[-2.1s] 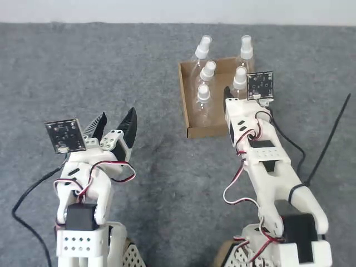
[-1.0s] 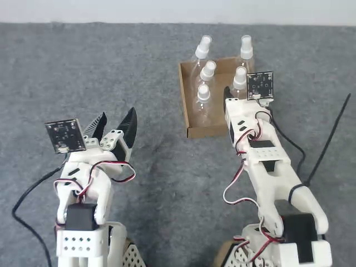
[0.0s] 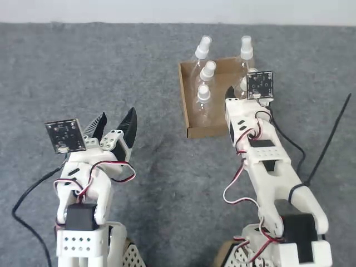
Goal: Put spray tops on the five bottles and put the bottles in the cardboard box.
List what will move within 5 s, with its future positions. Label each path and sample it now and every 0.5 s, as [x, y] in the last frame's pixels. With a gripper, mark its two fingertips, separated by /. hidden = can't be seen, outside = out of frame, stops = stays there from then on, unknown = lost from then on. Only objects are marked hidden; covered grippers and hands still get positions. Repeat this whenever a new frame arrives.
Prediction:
right gripper: [231, 86]/[264, 85] [231, 87]/[264, 86] [233, 90]/[264, 89] [235, 93]/[265, 92] [236, 95]/[261, 94] [234, 95]/[253, 94] [232, 96]/[245, 95] [229, 98]/[241, 96] [230, 100]/[243, 97] [234, 101]/[246, 98] [234, 101]/[246, 98]

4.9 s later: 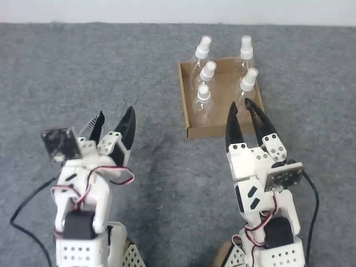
left gripper: [101, 111]/[132, 106] [95, 112]/[127, 107] [96, 113]/[128, 108] [103, 120]/[133, 115] [93, 124]/[120, 116] [92, 136]/[119, 128] [95, 151]/[121, 143] [97, 166]/[123, 158] [99, 169]/[125, 164] [100, 171]/[126, 168] [100, 171]/[126, 168]
right gripper: [234, 101]/[246, 98] [234, 101]/[246, 98] [234, 100]/[246, 97] [247, 101]/[259, 98] [248, 115]/[259, 114] [245, 136]/[257, 134] [243, 156]/[255, 155] [241, 177]/[253, 175] [241, 180]/[253, 178] stops

